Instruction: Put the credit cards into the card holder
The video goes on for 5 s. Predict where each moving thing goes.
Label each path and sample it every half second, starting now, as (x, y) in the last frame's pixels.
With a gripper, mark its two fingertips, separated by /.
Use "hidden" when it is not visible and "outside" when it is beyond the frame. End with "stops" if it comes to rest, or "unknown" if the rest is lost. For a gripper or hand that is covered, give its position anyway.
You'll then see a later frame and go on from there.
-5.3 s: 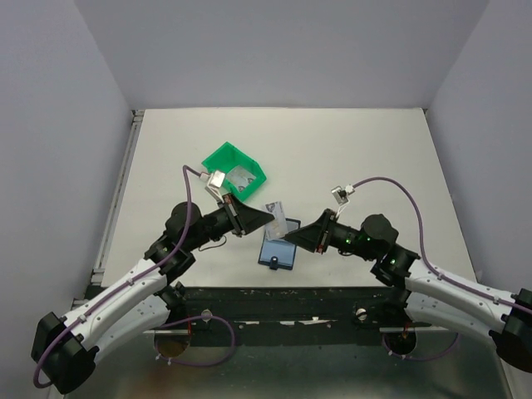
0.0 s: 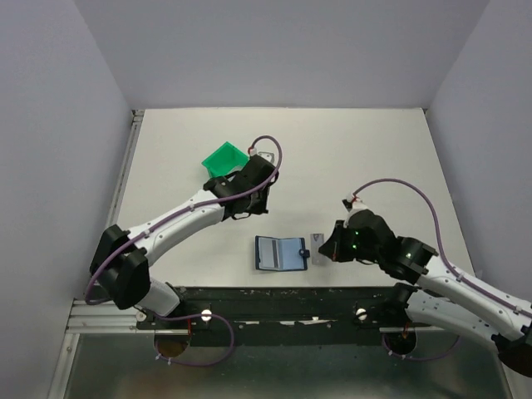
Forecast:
robot's left gripper: (262, 207)/(262, 207) (260, 228)/(260, 228) (277, 235)/(277, 235) (286, 248)/(286, 248) (282, 253)/(282, 253) stops
robot's right gripper: (321, 248)/(321, 248) (294, 242)/(294, 242) (295, 244)/(295, 244) (301, 247)/(301, 247) (307, 250)/(307, 250) stops

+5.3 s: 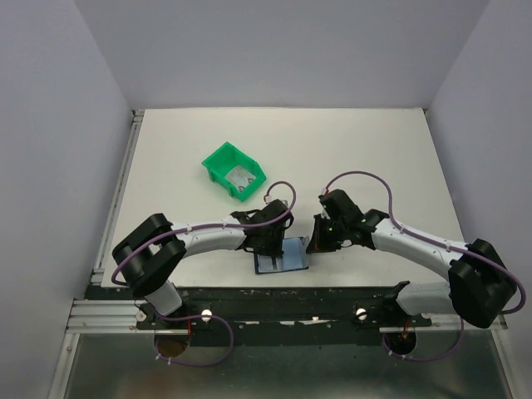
silver credit card: (308, 249) (307, 249) (305, 249) (304, 250) (302, 250) (301, 250) (299, 251) (297, 251) (296, 252) stops
robot's right gripper: (308, 250)/(308, 250) (305, 252)/(305, 252) (302, 252)/(302, 252) (312, 245)/(312, 245) (309, 247)/(309, 247) (308, 247)/(308, 247) (308, 247)/(308, 247) (310, 248)/(310, 248) (306, 251)/(306, 251) (301, 252)/(301, 252) (297, 252)/(297, 252)

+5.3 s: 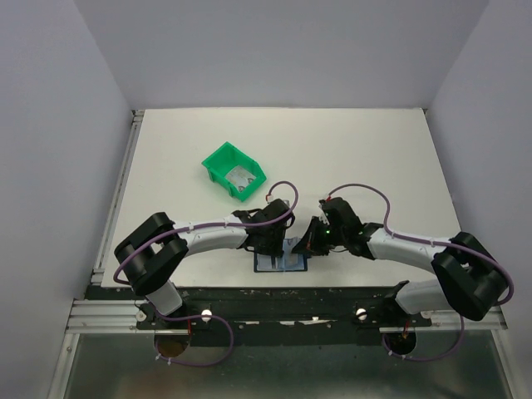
robot's left gripper: (281, 255)/(281, 255) (277, 246)/(277, 246) (290, 252)/(290, 252) (282, 258)/(282, 258) (250, 243)/(250, 243) (280, 236)/(280, 236) (283, 256)/(283, 256) (277, 250)/(277, 250) (258, 237)/(258, 237) (244, 238)/(244, 238) (250, 246)/(250, 246)

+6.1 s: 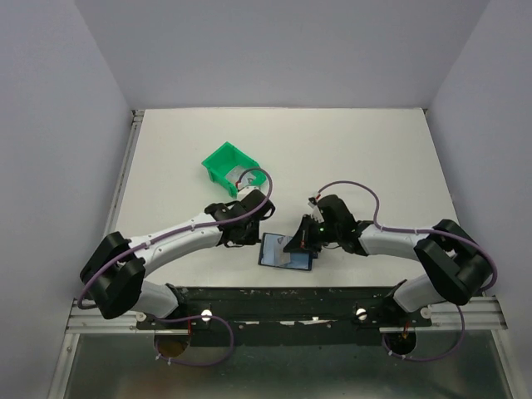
silver credit card: (283, 250) (290, 248) (296, 253) (291, 253) stops
robot's left gripper: (253, 240)/(253, 240) (259, 236)/(259, 236) (261, 237)/(261, 237) (263, 240)/(263, 240) (263, 242)/(263, 242) (268, 240)/(268, 240) (266, 249)/(266, 249) stops
robot's right gripper: (285, 249)/(285, 249) (294, 247)/(294, 247) (299, 253)/(299, 253) (295, 252)/(295, 252) (293, 253)/(293, 253) stops

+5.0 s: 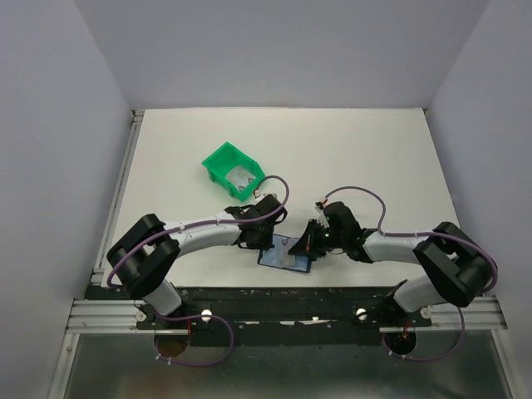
silver credit card: (288, 253) (285, 249) (282, 247) (283, 247) (284, 247) (284, 248) (281, 248) (280, 249) (278, 250) stops
robot's left gripper: (268, 248)/(268, 248) (268, 247)/(268, 247) (268, 248)/(268, 248) (268, 248)/(268, 248) (269, 247)/(269, 247) (269, 247)/(269, 247) (269, 247)/(269, 247) (267, 248)/(267, 248) (258, 253)/(258, 253) stops
robot's right gripper: (291, 251)/(291, 251) (290, 245)/(290, 245) (282, 245)/(282, 245) (282, 246)/(283, 246) (287, 240)/(294, 241) (292, 243)/(294, 243) (286, 242)/(286, 242) (284, 245)/(284, 245) (284, 246)/(284, 246) (285, 246)/(285, 246) (282, 250)/(282, 250)

